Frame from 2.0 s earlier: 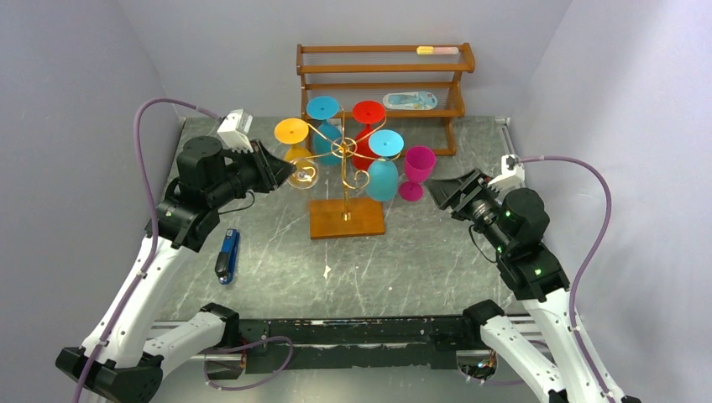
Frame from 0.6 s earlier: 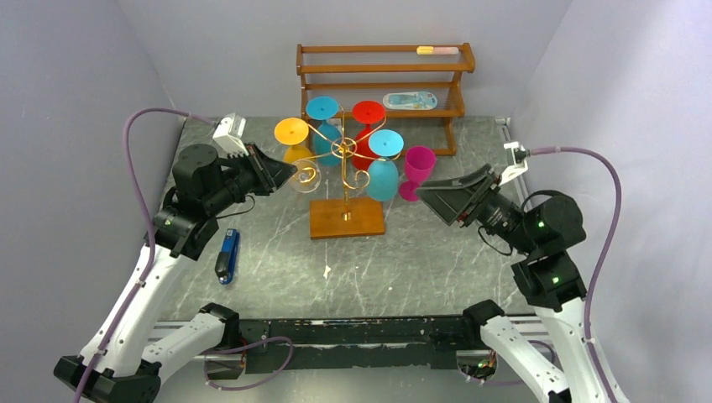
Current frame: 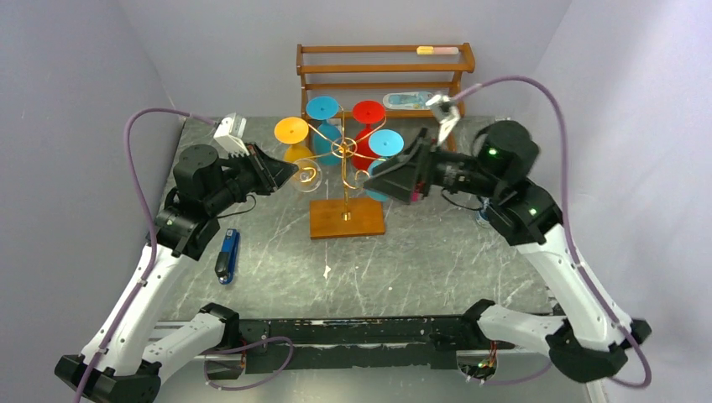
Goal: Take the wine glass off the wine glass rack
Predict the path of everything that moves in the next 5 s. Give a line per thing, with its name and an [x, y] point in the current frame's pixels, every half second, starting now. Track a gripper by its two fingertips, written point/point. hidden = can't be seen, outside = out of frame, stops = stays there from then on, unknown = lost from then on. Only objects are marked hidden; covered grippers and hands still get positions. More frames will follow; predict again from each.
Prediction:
clear wine glass: [307, 187] [306, 186] [306, 186] [306, 185] [306, 185] [306, 185] [306, 184] [306, 182] [304, 179] [303, 172] [304, 168]
robot's right gripper: [364, 182]/[372, 170] [292, 221]/[315, 207] [291, 207]/[319, 198] [285, 198]/[315, 191] [286, 188]/[316, 182] [283, 187]/[312, 181] [284, 189]/[313, 182] [290, 195]/[317, 188] [306, 200]/[325, 188] [349, 192]/[368, 190] [362, 200]/[382, 202]

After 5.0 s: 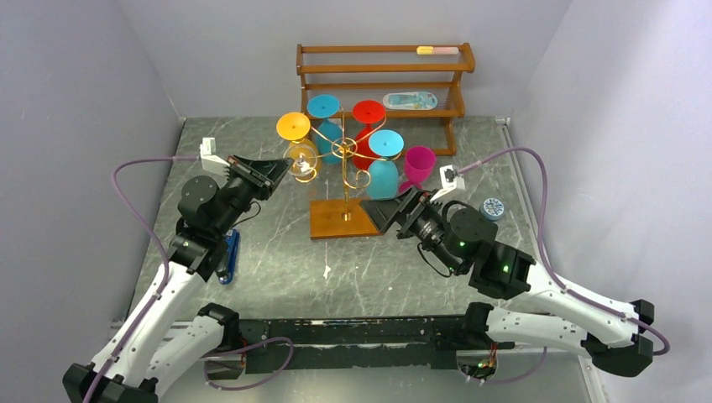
clear wine glass: [304, 168] [313, 171] [326, 177] [329, 192] [330, 220] [331, 252] [327, 259] [325, 258] [323, 257] [330, 254] [333, 250]
robot's left gripper: [291, 160]/[291, 160] [302, 162]/[302, 161] [317, 167]/[317, 167] [323, 186]/[323, 186] [318, 236]/[318, 236] [321, 254]/[321, 255] [323, 257]/[323, 258] [316, 258]/[316, 259] [314, 261]/[318, 272] [319, 264]/[321, 270] [334, 283]/[334, 286]
robot's right gripper: [363, 200]/[383, 201] [382, 193]/[402, 195] [370, 198]/[395, 197] [369, 202]/[394, 196] [338, 253]/[350, 234] [336, 272]/[342, 262] [329, 266]/[334, 260] [331, 267]/[332, 267] [331, 268]/[331, 267] [334, 265]/[334, 264] [334, 262]/[334, 262]

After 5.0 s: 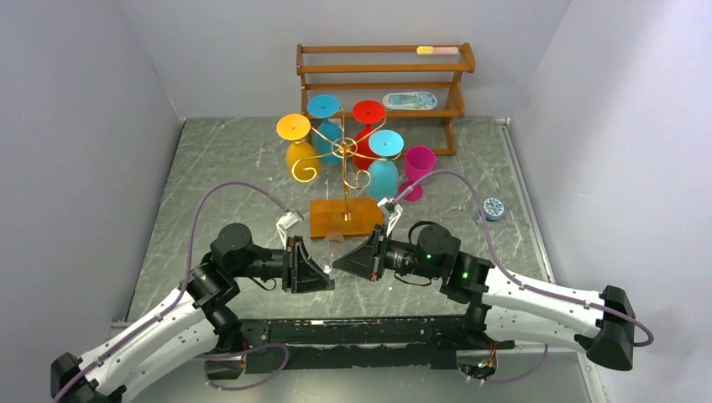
clear wine glass: [333, 250] [332, 250] [332, 250] [338, 245] [333, 244] [333, 239] [335, 240] [341, 248] [349, 262] [349, 266] [349, 269]
robot's left gripper: [333, 283]/[334, 285] [333, 272]/[333, 277] [334, 271]/[334, 272] [337, 269]/[337, 270] [331, 279]/[332, 279] [326, 284]/[326, 285] [323, 290]/[323, 292] [325, 303]/[325, 304] [323, 314]/[322, 316] [316, 320]/[316, 322] [316, 323]/[315, 324]
robot's right gripper: [334, 262]/[334, 262] [338, 261]/[338, 261] [337, 263]/[337, 263] [337, 265]/[340, 262] [363, 248]/[377, 239] [390, 239]/[410, 239] [376, 240]/[392, 238] [377, 233]/[382, 228] [383, 219]/[389, 209] [383, 239]/[383, 232] [382, 237]/[382, 231]

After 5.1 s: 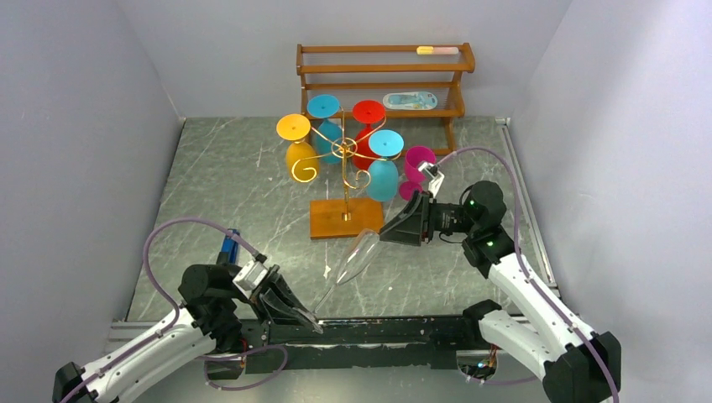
clear wine glass: [349, 269] [351, 273] [352, 276] [353, 278] [355, 277] [356, 276] [357, 276] [361, 271] [371, 251] [402, 238] [426, 222]
robot's left gripper: [316, 323]/[315, 325] [315, 326]/[314, 328] [314, 328]/[313, 329] [317, 326]/[314, 331] [328, 306]/[314, 333] [328, 289]/[320, 324] [329, 289]/[320, 326] [330, 287]/[321, 325] [330, 279]/[323, 318] [322, 259]/[326, 295] [302, 238]/[320, 266]
robot's right gripper: [380, 236]/[379, 231] [366, 256]/[364, 251] [370, 258]/[368, 255] [371, 260]/[369, 257] [370, 261]/[369, 258] [373, 256]/[373, 253] [374, 258]/[374, 255] [379, 253]/[379, 250] [386, 241]/[386, 240] [411, 228]/[412, 228] [439, 212]/[439, 212]

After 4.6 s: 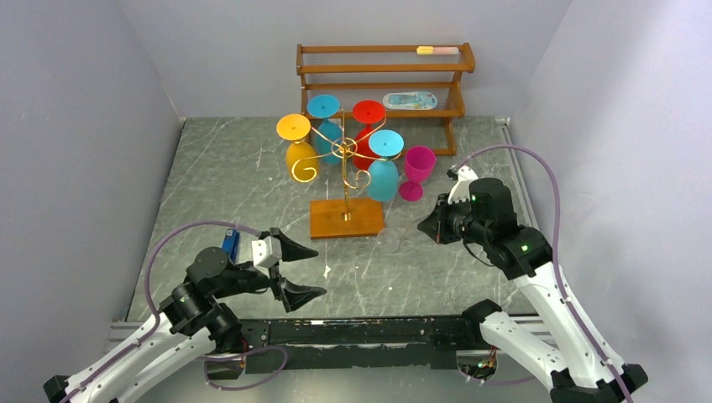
clear wine glass: [413, 235] [431, 219] [446, 211] [444, 181] [441, 174] stops
robot's left gripper: [318, 253]/[326, 288] [298, 235]/[317, 261] [286, 230]/[310, 250] [285, 230]/[310, 249] [286, 230]/[310, 250] [287, 231]/[311, 251] [289, 232]/[312, 254] stops
robot's right gripper: [421, 225]/[421, 225] [442, 210]/[443, 210] [448, 205]/[449, 205] [451, 167]/[452, 167] [446, 162]/[447, 162] [444, 158]/[445, 158] [440, 154]/[442, 154] [436, 156]/[441, 156] stops

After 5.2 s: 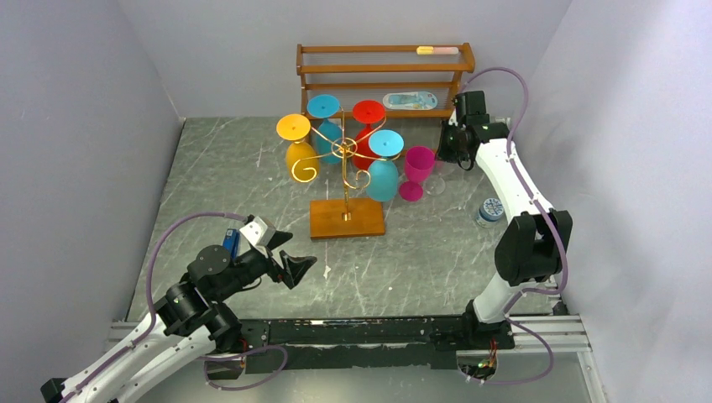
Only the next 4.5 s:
light blue wine glass: [384, 168] [384, 168] [384, 168] [384, 168] [384, 168] [384, 168] [384, 168] [384, 168] [386, 166] [394, 158]
robot's right gripper: [437, 158]/[440, 159] [439, 159]/[443, 160] [432, 152]/[449, 155] [432, 138]/[453, 142] [428, 148]/[447, 153] [402, 140]/[411, 145] [382, 141]/[389, 145] [380, 143]/[386, 146] [387, 135]/[392, 136] [388, 131]/[388, 131]

